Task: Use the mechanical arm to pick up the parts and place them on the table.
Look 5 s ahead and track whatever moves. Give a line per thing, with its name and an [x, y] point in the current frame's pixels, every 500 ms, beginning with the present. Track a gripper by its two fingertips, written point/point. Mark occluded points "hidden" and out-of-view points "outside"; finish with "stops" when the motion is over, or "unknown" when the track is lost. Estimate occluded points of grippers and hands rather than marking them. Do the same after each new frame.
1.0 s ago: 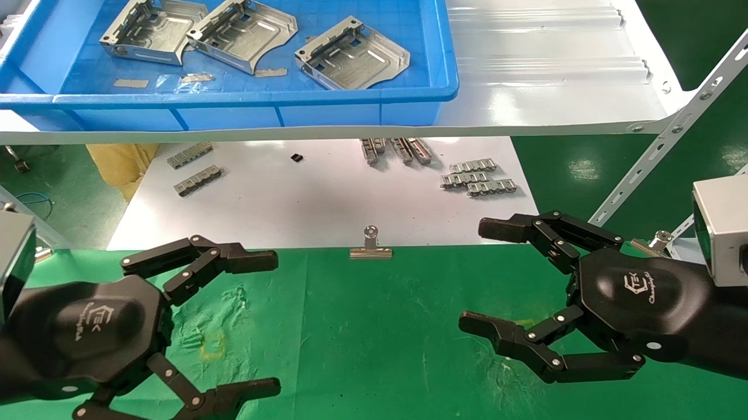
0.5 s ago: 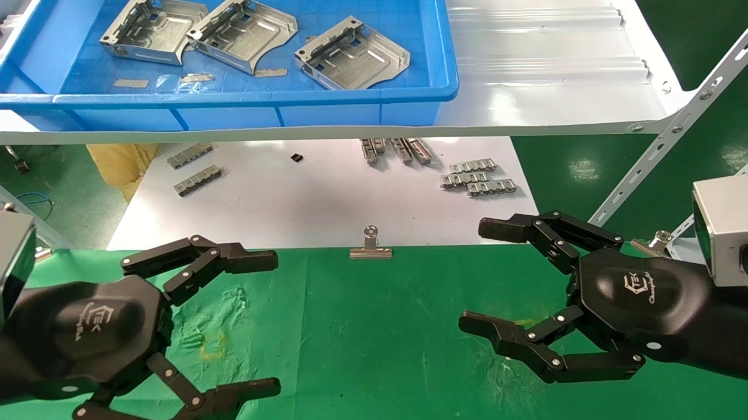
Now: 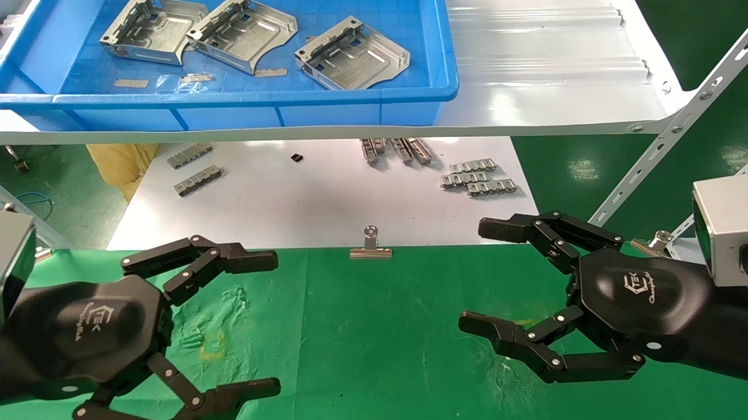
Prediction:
silver metal bracket: [353, 54] [353, 54] [353, 54] [353, 54] [353, 54] [352, 54] [349, 53] [347, 32] [328, 6] [295, 60] [252, 245]
robot's left gripper: [276, 369]/[274, 267] [309, 216]/[286, 148] [340, 61]/[305, 13] [352, 37]/outside [350, 42]/[318, 2] [346, 49]/[323, 21] [337, 41]/[328, 30] [331, 14]/[326, 8] outside [281, 6]/outside [261, 198]/[261, 186]
robot's right gripper: [501, 310]/[510, 237] [498, 305]/[506, 240] [490, 289]/[496, 249] [487, 273]/[489, 261] stops

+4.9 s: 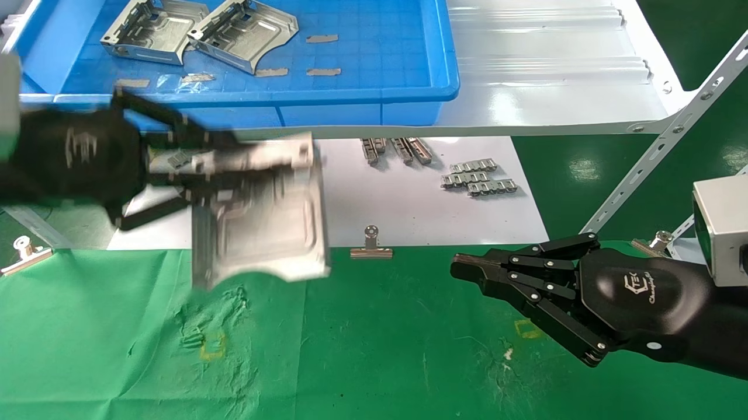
silver metal bracket: [259, 210] [222, 383] [217, 358] [212, 350] [207, 346] stops
robot's left gripper: [264, 151]/[263, 139] [243, 320]/[245, 310] [231, 328]/[233, 319] [223, 324]/[225, 316] [217, 322]/[219, 315] [215, 318]/[217, 309] [227, 311]/[229, 288] [246, 327]/[249, 276] [266, 338]/[266, 267] [279, 347]/[276, 265] [279, 363]/[277, 268]
robot's right gripper: [488, 269]/[488, 265] [488, 269]/[488, 265] [488, 269]/[488, 265] [488, 269]/[488, 265] [488, 269]/[488, 265] [488, 269]/[488, 265] [488, 269]/[488, 265] [488, 269]/[488, 265] [487, 273]/[489, 262] [489, 287]/[495, 250] [497, 304]/[505, 240]

